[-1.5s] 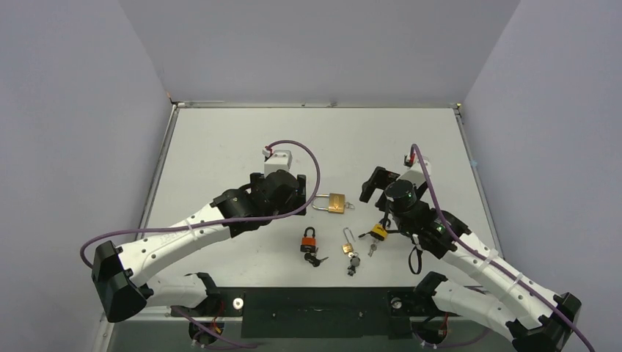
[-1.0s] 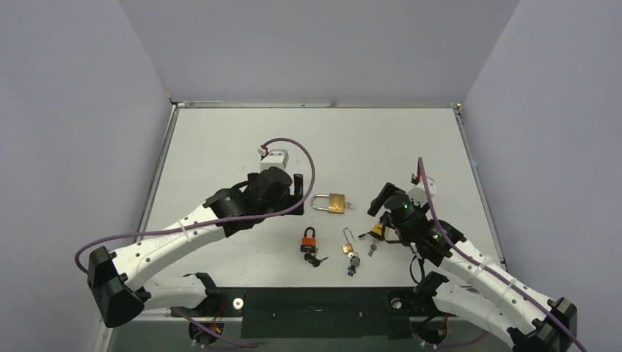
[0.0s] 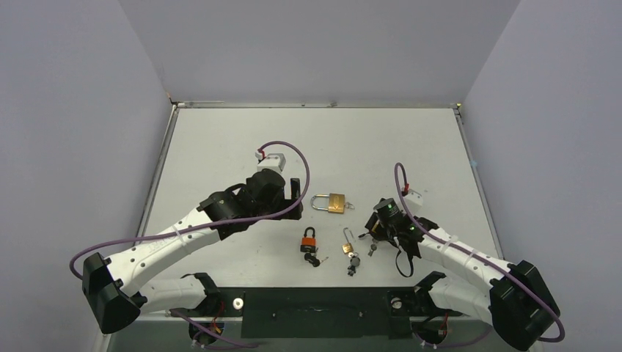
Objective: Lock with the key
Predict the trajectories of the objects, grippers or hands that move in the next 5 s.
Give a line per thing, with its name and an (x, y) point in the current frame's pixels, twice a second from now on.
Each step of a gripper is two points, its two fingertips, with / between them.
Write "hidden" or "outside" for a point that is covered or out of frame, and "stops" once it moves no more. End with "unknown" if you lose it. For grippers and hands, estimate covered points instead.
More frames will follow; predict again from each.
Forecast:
yellow padlock: (380, 230) (362, 219) (343, 207) (332, 206) (329, 214) (329, 221) (330, 221) (330, 220) (322, 194) (313, 157) (314, 153)
robot's left gripper: (275, 206)/(301, 207) (276, 207)/(302, 208) (295, 202)/(317, 205) (318, 201)/(328, 204) (324, 207)/(326, 207) (319, 209)/(323, 209) (321, 210)/(323, 210) (328, 209)/(328, 209) (311, 185)/(311, 185) (301, 150)/(301, 150) (300, 146)/(300, 146)
robot's right gripper: (371, 222)/(387, 233) (371, 226)/(380, 231) (341, 207)/(350, 206) (322, 220)/(329, 214) (320, 226)/(327, 217) (324, 226)/(331, 217) (326, 227)/(333, 217) (327, 226)/(335, 216) (323, 191)/(341, 177) (313, 150)/(318, 136) (313, 153)/(317, 138)

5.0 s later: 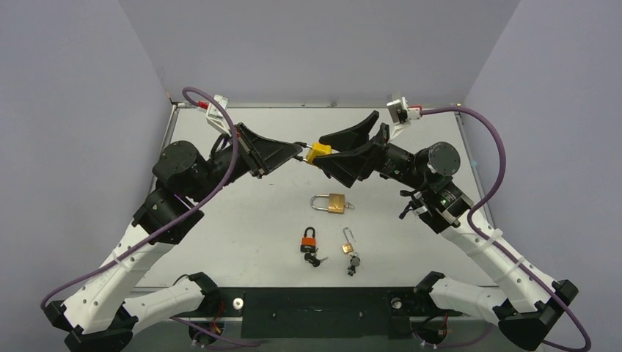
yellow padlock: (314, 154) (315, 156) (315, 159) (318, 164) (320, 172) (321, 178) (323, 181) (323, 182) (320, 181) (317, 177) (314, 174)
robot's left gripper: (300, 145)/(300, 145) (298, 144)/(298, 144) (299, 146)/(299, 146) (300, 157)/(301, 157) (308, 170)/(309, 170) (308, 175)/(309, 176) (308, 177)/(308, 177) (308, 179)/(308, 179) (310, 178)/(310, 178) (308, 171)/(308, 171) (304, 169)/(304, 169)
robot's right gripper: (313, 154)/(317, 139) (310, 160)/(314, 147) (315, 158)/(317, 153) (322, 171)/(323, 166) (322, 178)/(323, 173) (323, 183)/(325, 178) (325, 186)/(327, 180) (323, 186)/(324, 182) (318, 186)/(319, 182) (315, 183)/(315, 179) (312, 180)/(311, 176)

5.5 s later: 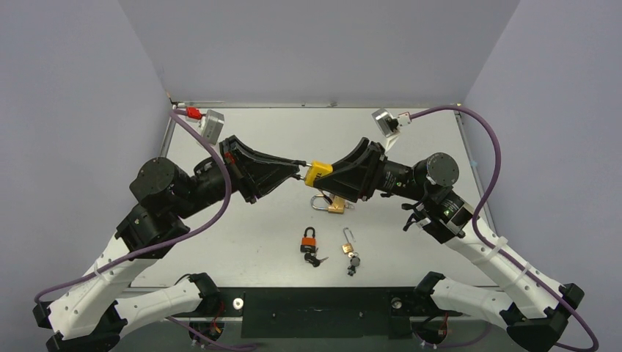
yellow padlock: (313, 173) (311, 172) (312, 174) (313, 175) (314, 174) (315, 168) (316, 164) (317, 160) (319, 157) (316, 171) (313, 186)
robot's left gripper: (304, 167)/(304, 167) (303, 165)/(303, 166) (309, 172)/(309, 172) (309, 173)/(309, 173) (310, 173)/(310, 173) (313, 170)/(313, 170) (316, 166)/(316, 166) (319, 162)/(319, 163) (320, 160)/(320, 161) (308, 155)/(308, 155) (306, 180)/(306, 180)
robot's right gripper: (312, 179)/(311, 175) (310, 178)/(310, 174) (312, 180)/(313, 175) (307, 181)/(308, 177) (307, 179)/(308, 174) (307, 173)/(309, 168) (308, 169)/(309, 164) (308, 164)/(309, 158) (307, 162)/(308, 156) (303, 161)/(305, 156) (319, 178)/(325, 171)

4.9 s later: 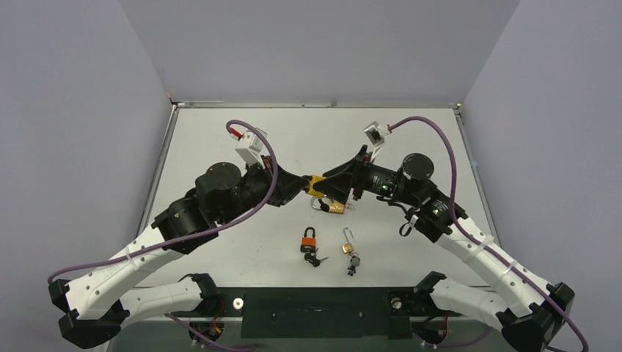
yellow padlock: (314, 185) (315, 185) (318, 184) (317, 181) (317, 181) (308, 172) (303, 163) (309, 163) (315, 166) stops
small silver keys: hidden (332, 193) (335, 192) (334, 190) (334, 190) (332, 186) (332, 175) (333, 165) (332, 168) (332, 175) (329, 179)
robot's left gripper: (307, 179)/(307, 179) (310, 180)/(310, 180) (312, 178)/(312, 178) (310, 173)/(310, 173) (310, 173)/(310, 173) (303, 170)/(303, 170) (292, 153)/(292, 153) (306, 162)/(306, 162) (318, 166)/(318, 166) (314, 161)/(319, 158) (289, 142)/(298, 139)
robot's right gripper: (314, 180)/(321, 174) (332, 179)/(332, 172) (336, 184)/(336, 178) (335, 186)/(335, 182) (330, 187)/(330, 187) (331, 186)/(331, 186) (336, 181)/(336, 181) (332, 159)/(332, 159) (327, 158)/(327, 158) (327, 162)/(339, 165) (338, 177)/(353, 180)

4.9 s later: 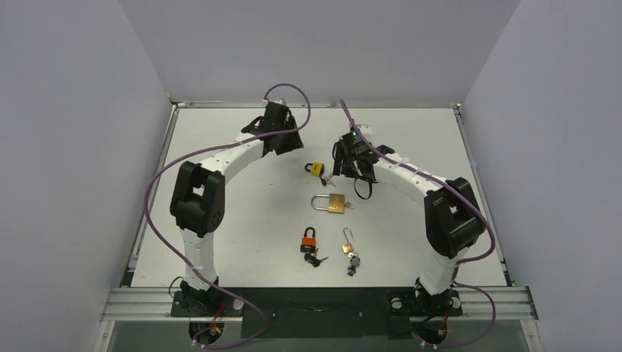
large brass padlock: (330, 203) (330, 203) (330, 204) (330, 204) (329, 206) (326, 207) (328, 204) (334, 192) (315, 179) (318, 162) (325, 151)
robot's left gripper: (294, 148)/(302, 145) (282, 152)/(291, 149) (284, 186)/(293, 183) (287, 198)/(296, 195) (296, 207)/(304, 204) (305, 206)/(312, 204) (314, 202)/(315, 202) (320, 190)/(320, 190) (310, 171)/(310, 171) (305, 146)/(305, 147) (310, 141)/(310, 141)
robot's right gripper: (337, 170)/(353, 173) (330, 194)/(345, 195) (327, 196)/(343, 196) (327, 198)/(339, 198) (328, 200)/(339, 201) (324, 200)/(335, 201) (326, 198)/(337, 199) (332, 186)/(343, 188) (341, 163)/(358, 158) (333, 159)/(345, 145) (329, 156)/(335, 138)

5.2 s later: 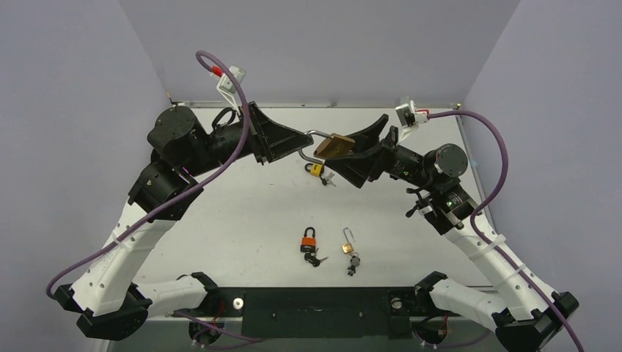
large brass padlock: (328, 148) (328, 155) (330, 162) (331, 169) (329, 174) (325, 171) (329, 163) (328, 159) (323, 159) (322, 165) (326, 164)
robot's left gripper: (311, 137)/(311, 137) (310, 133)/(310, 133) (306, 149)/(307, 151) (311, 163)/(311, 163) (306, 163)/(306, 163) (302, 158)/(302, 158) (306, 156)/(306, 156) (309, 153)/(309, 153) (307, 152)/(307, 152) (310, 158)/(310, 158) (314, 153)/(314, 154)
robot's right gripper: (326, 156)/(330, 141) (332, 153)/(332, 151) (339, 167)/(339, 165) (338, 175)/(339, 173) (331, 175)/(331, 173) (327, 170)/(327, 169) (327, 159)/(328, 158) (324, 154)/(325, 153) (316, 155)/(318, 153) (315, 164)/(318, 163) (319, 153)/(321, 152)

